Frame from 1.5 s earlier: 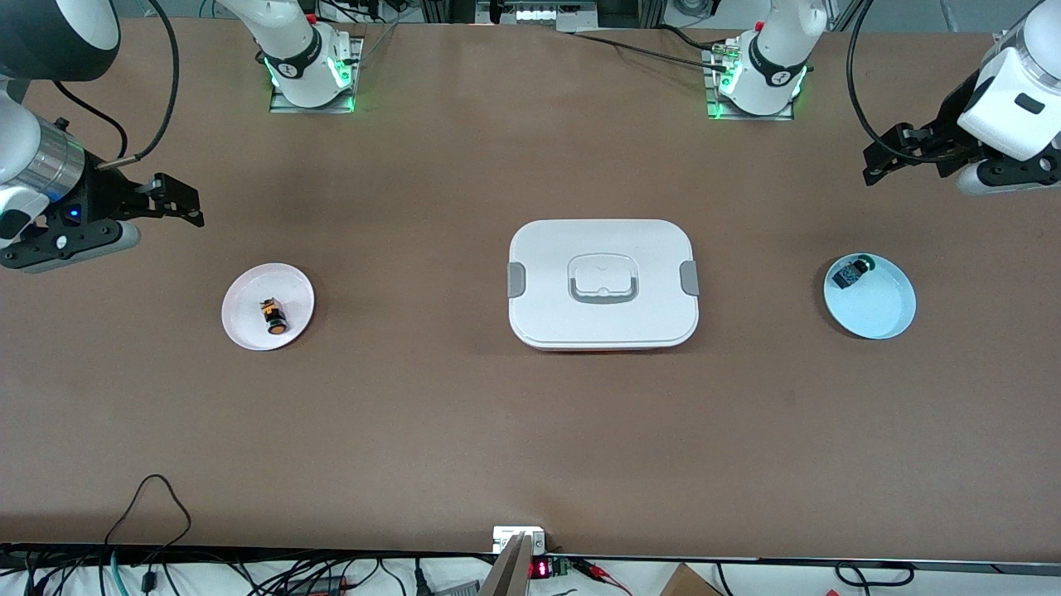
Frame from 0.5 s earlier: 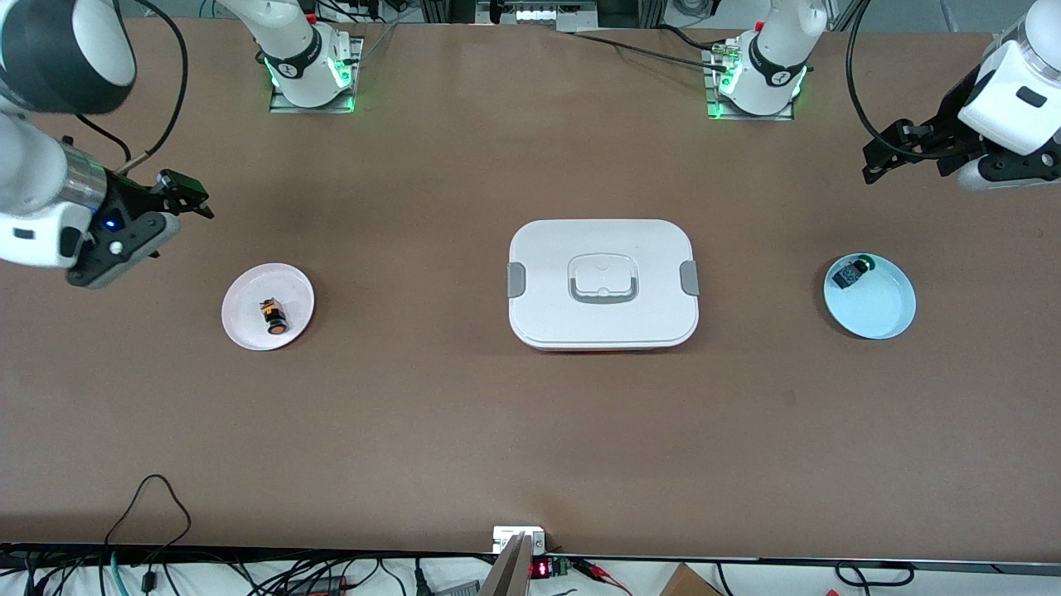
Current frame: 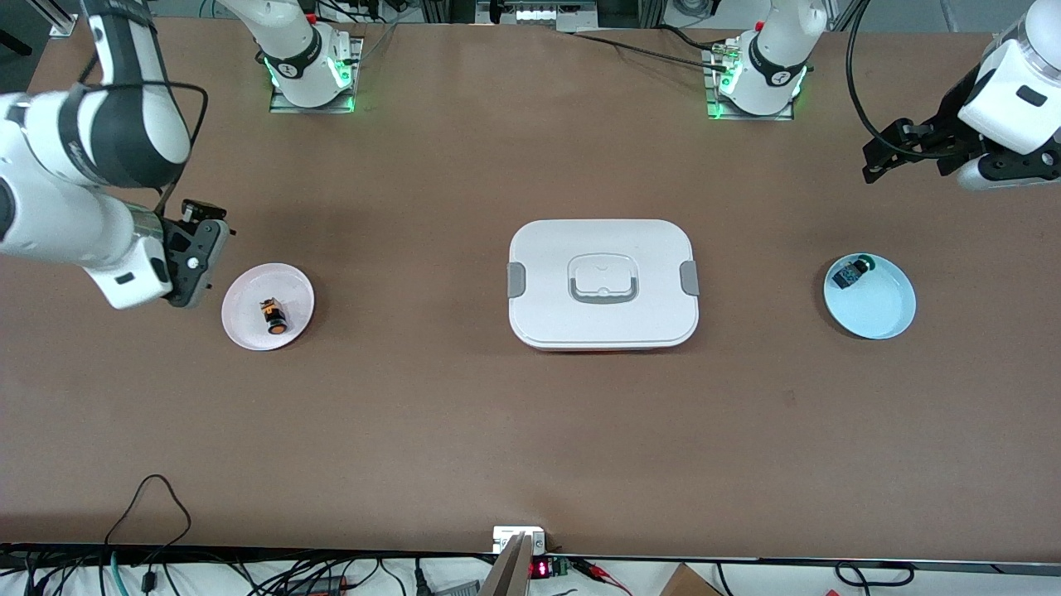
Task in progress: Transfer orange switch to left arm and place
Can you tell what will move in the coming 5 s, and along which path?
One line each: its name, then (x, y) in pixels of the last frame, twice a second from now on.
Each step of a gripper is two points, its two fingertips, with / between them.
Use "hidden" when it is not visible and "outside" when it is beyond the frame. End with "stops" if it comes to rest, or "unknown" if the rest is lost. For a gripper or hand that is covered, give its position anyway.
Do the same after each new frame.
orange and black switch: (274, 316) (274, 316) (274, 316) (274, 316) (274, 316) (274, 316) (274, 316) (274, 316) (303, 308) (371, 289) (453, 261)
robot's left gripper: (867, 177)/(936, 171) (866, 177)/(934, 170) (861, 175)/(929, 170) (855, 174)/(924, 169) (853, 174)/(922, 169) (853, 172)/(921, 168) (851, 168)/(920, 164) (862, 152)/(933, 147) (872, 155)/(944, 149) (869, 169)/(939, 163) (834, 157)/(889, 159)
robot's right gripper: (206, 284)/(228, 235) (249, 330)/(242, 284) (269, 339)/(255, 299) (270, 338)/(255, 301) (271, 333)/(258, 297) (276, 333)/(263, 297) (278, 333)/(265, 297) (279, 329)/(269, 302) (296, 328)/(287, 300) (360, 310)/(353, 276) (462, 281)/(460, 240)

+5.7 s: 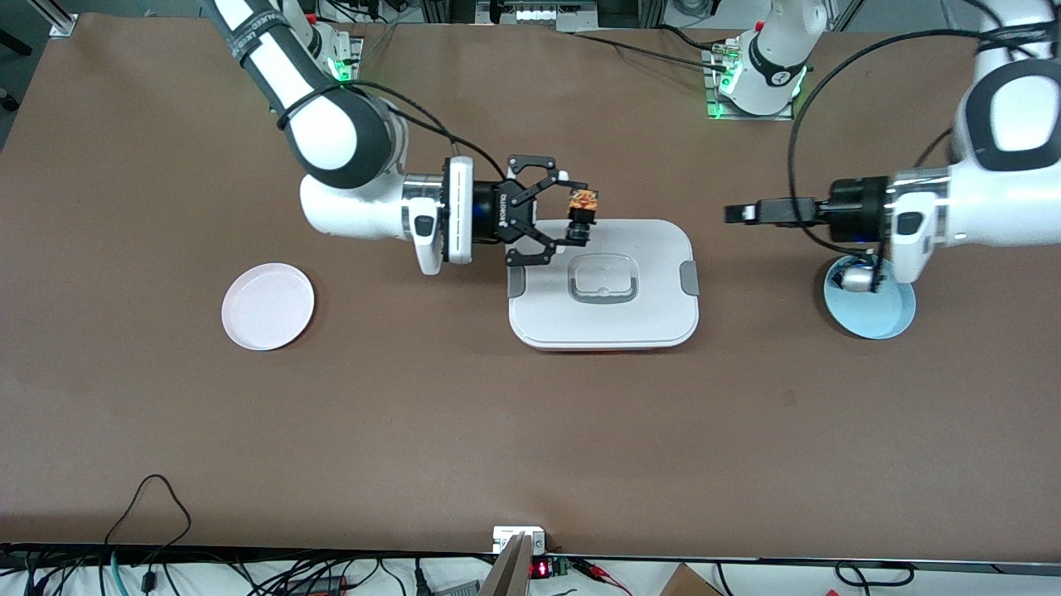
orange and black switch: (580, 214) (608, 225) (618, 247) (618, 248) (618, 251) (617, 254) (617, 256) (623, 259) (651, 264) (747, 270) (825, 278)
robot's left gripper: (726, 214)/(744, 217) (643, 204)/(651, 203) (648, 217)/(648, 211) (638, 234)/(632, 229) (612, 228)/(607, 223) (607, 233)/(605, 234) (606, 234)/(605, 235) (608, 240)/(606, 241) (635, 241)/(640, 247) (734, 248)/(745, 256) (828, 256)/(841, 267)
robot's right gripper: (583, 239)/(586, 188) (617, 252)/(623, 200) (621, 268)/(628, 218) (622, 270)/(629, 220) (622, 272)/(629, 221) (621, 275)/(628, 225) (621, 276)/(628, 226) (606, 294)/(616, 228) (537, 330)/(544, 261) (435, 348)/(435, 279) (314, 323)/(308, 256)

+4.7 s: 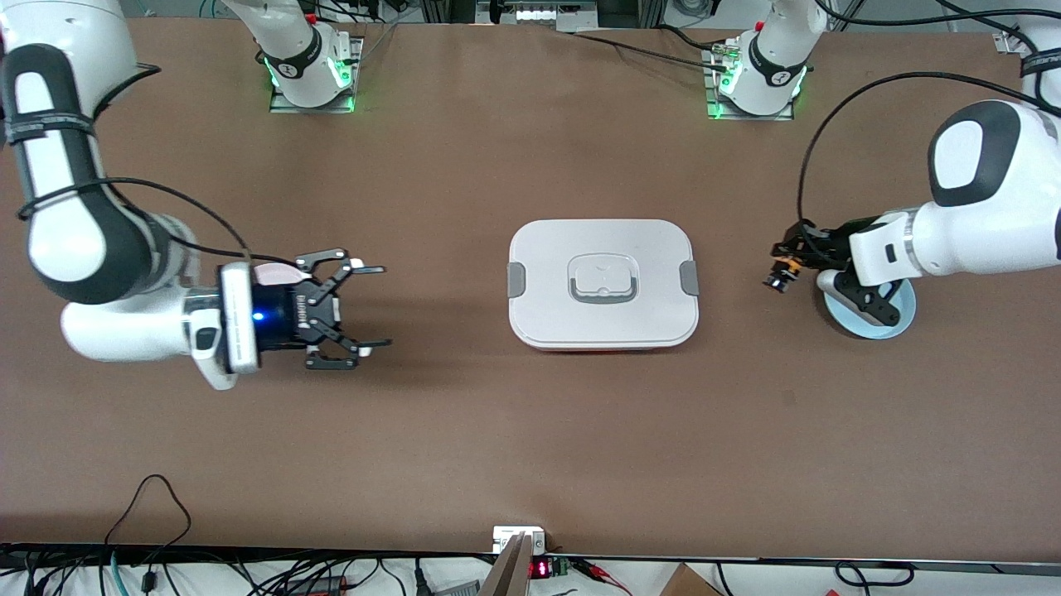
orange and black switch: (782, 273) (861, 282) (895, 311) (890, 308) (883, 309) (879, 308) (874, 306) stops
robot's left gripper: (773, 251)/(786, 260) (871, 262)/(884, 275) (910, 300)/(916, 316) (902, 300)/(906, 315) (894, 303)/(897, 318) (880, 297)/(883, 311) (879, 295)/(881, 313) (888, 281)/(890, 324) (920, 268)/(929, 317) (903, 245)/(937, 290) (863, 241)/(917, 270)
robot's right gripper: (391, 337)/(386, 271) (245, 302)/(243, 235) (164, 261)/(182, 196) (129, 228)/(171, 174) (115, 260)/(171, 212) (124, 258)/(185, 225) (123, 241)/(187, 227) (132, 237)/(198, 229) (121, 239)/(188, 231) (118, 240)/(184, 232) (109, 242)/(175, 235)

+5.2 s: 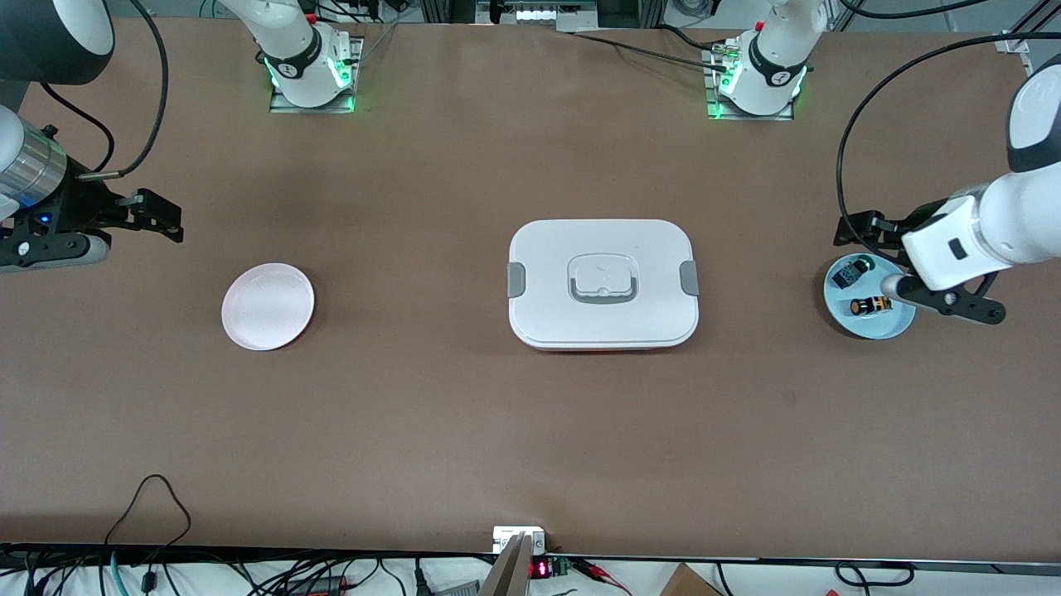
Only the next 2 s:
robot's left gripper: (838, 240)/(896, 258) (857, 244)/(923, 246) (861, 233)/(926, 233) (853, 231)/(917, 232) (853, 231)/(917, 232)

